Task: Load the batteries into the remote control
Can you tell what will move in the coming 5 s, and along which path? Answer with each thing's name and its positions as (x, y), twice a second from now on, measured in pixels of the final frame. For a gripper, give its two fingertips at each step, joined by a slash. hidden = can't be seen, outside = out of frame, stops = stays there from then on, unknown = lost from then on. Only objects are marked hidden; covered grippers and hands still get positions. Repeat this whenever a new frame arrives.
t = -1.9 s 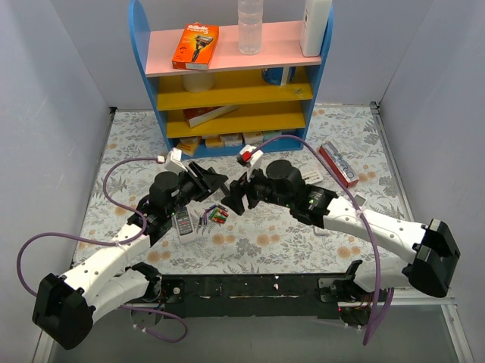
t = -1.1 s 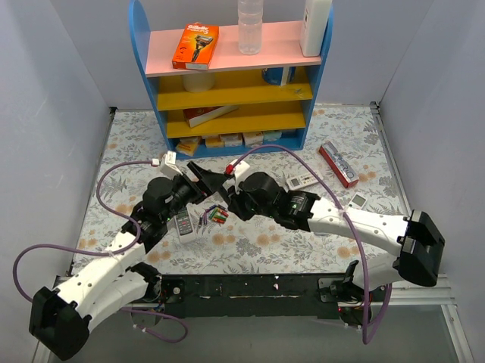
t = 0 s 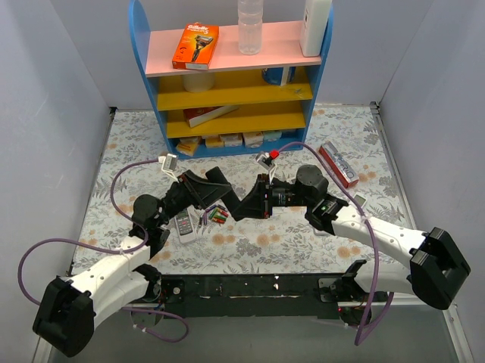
black remote control: (225, 193) (223, 191) (219, 188) (217, 188) (216, 190) (215, 192) (216, 194) (217, 196) (217, 196) (217, 193) (215, 190)
robot's left gripper: (230, 183)/(231, 185) (228, 182)/(229, 182) (219, 179)/(221, 178) (217, 182)/(219, 181) (216, 183)/(217, 182) (214, 184)/(216, 183) (218, 186)/(220, 185) (217, 188)/(219, 187) (216, 188)/(218, 187) (215, 185)/(217, 184) (213, 181)/(215, 179)
robot's right gripper: (232, 211)/(232, 210) (230, 211)/(232, 206) (220, 197)/(233, 182) (216, 207)/(230, 192) (218, 203)/(225, 196) (218, 205)/(225, 198) (222, 208)/(229, 201) (223, 210)/(229, 203) (223, 211)/(229, 203) (223, 208)/(229, 200) (223, 210)/(233, 200)

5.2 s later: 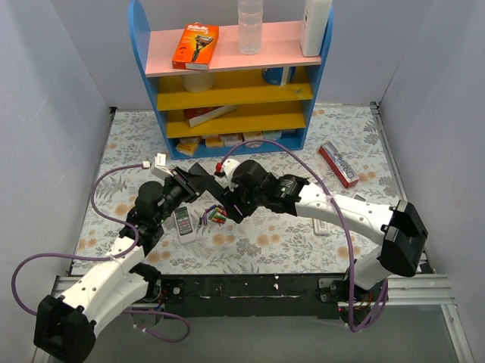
black remote control: (213, 187) (212, 186) (212, 187) (216, 190) (221, 191) (223, 189) (188, 155) (189, 166) (197, 186) (195, 196) (185, 198)
black battery cover: (227, 202) hidden hidden hidden hidden hidden (270, 242) (287, 224) (291, 217) stops
robot's left gripper: (211, 177)/(212, 176) (212, 178)/(214, 177) (213, 179)/(215, 178) (215, 183)/(217, 182) (220, 183)/(222, 181) (220, 181)/(222, 179) (170, 139)/(171, 136) (187, 160)/(188, 158) (199, 180)/(201, 179) (195, 189)/(197, 188) (183, 191)/(186, 189)
robot's right gripper: (227, 215)/(239, 203) (216, 201)/(230, 187) (214, 198)/(222, 190) (219, 205)/(226, 197) (225, 205)/(232, 198) (226, 204)/(233, 196) (262, 246)/(267, 237) (280, 221)/(289, 216) (278, 214)/(295, 209) (262, 203)/(279, 194) (233, 212)/(239, 206)

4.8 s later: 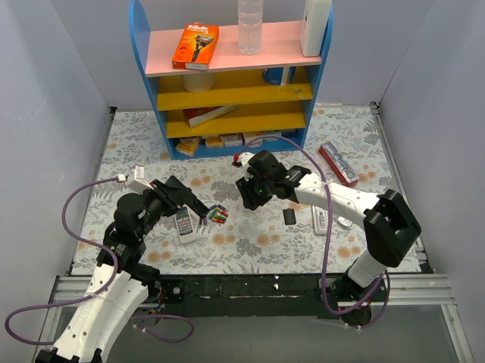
black remote control: (188, 197) (180, 199) (177, 201) (177, 201) (178, 201) (179, 201) (189, 203) (203, 205) (212, 206) (214, 206) (203, 206)
red and orange battery: (218, 221) (218, 221) hidden hidden hidden hidden hidden (237, 207) (236, 211) hidden hidden
robot's left gripper: (186, 189)/(189, 188) (177, 192)/(180, 190) (175, 195)/(177, 193) (175, 195)/(177, 193) (175, 195)/(178, 193) (176, 195)/(178, 193) (186, 195)/(188, 194) (204, 197)/(206, 196) (215, 197)/(217, 196) (216, 199)/(217, 198) (197, 198)/(199, 196)
robot's right gripper: (244, 205)/(252, 199) (219, 217)/(223, 211) (215, 222)/(218, 216) (216, 221)/(217, 218) (218, 221)/(220, 217) (221, 222)/(223, 219) (239, 227)/(239, 227) (245, 215)/(245, 215) (242, 218)/(242, 218) (250, 221)/(250, 221) (265, 236)/(265, 236)

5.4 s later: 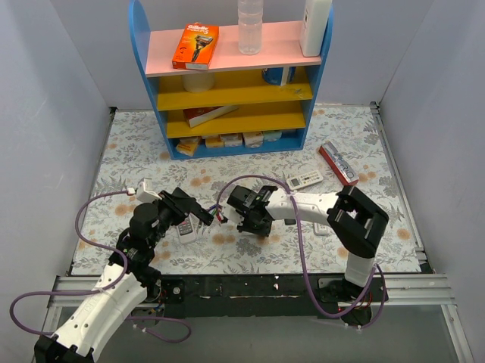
black remote control: (193, 206) (193, 206) (192, 207) (192, 209) (192, 210) (192, 210) (199, 212) (210, 213) (218, 204) (221, 200) (221, 197)
red and orange battery: hidden hidden (260, 232) (260, 232) (260, 233) (259, 235) (259, 227) (255, 211) (243, 204) (234, 208) (232, 209)
robot's left gripper: (191, 200)/(193, 198) (191, 199)/(193, 197) (192, 200)/(194, 199) (191, 202)/(194, 200) (191, 203)/(193, 202) (191, 202)/(193, 201) (197, 203)/(199, 202) (210, 207)/(212, 206) (220, 196)/(221, 196) (223, 190)/(224, 190) (224, 188)/(225, 188)
robot's right gripper: (263, 235)/(264, 231) (256, 214)/(268, 205) (259, 218)/(272, 223) (255, 225)/(266, 232) (258, 228)/(266, 235) (263, 230)/(266, 233) (264, 224)/(264, 224) (255, 197)/(255, 197) (238, 195)/(238, 195) (230, 198)/(230, 198) (226, 200)/(226, 200)

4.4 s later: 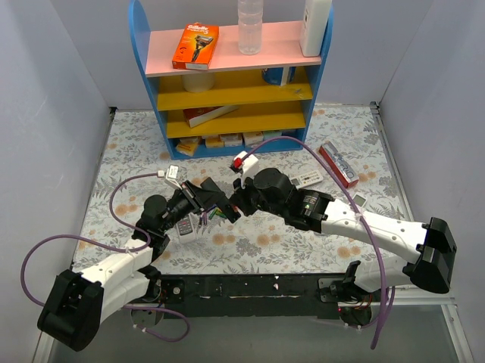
black remote control: (221, 200) (221, 198) (221, 196) (221, 197) (222, 195) (225, 194) (228, 195) (231, 196) stops
robot's left gripper: (222, 192)/(224, 192) (223, 188)/(224, 188) (224, 188)/(225, 187) (225, 188)/(226, 188) (225, 187)/(226, 186) (229, 187)/(230, 186) (234, 186)/(234, 186) (236, 189)/(237, 189) stops
robot's right gripper: (231, 198)/(231, 198) (227, 200)/(227, 200) (227, 203)/(227, 203) (227, 204)/(230, 202) (223, 209)/(231, 200) (230, 204)/(238, 192) (242, 217)/(243, 202) (239, 215)/(239, 209) (236, 211)/(236, 205) (233, 208)/(233, 206) (231, 208)/(231, 208)

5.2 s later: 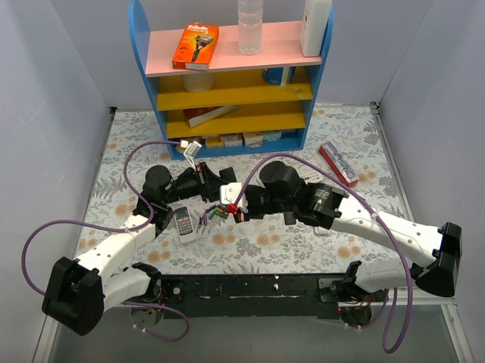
robot's right gripper: (229, 209)/(229, 209) (237, 223)/(237, 223) (233, 211)/(233, 207) (241, 204)/(241, 198) (239, 206)/(239, 201) (237, 205)/(237, 203) (238, 205)/(238, 205) (241, 210)/(241, 210) (242, 206)/(242, 201) (237, 202)/(237, 197) (235, 205)/(235, 201)

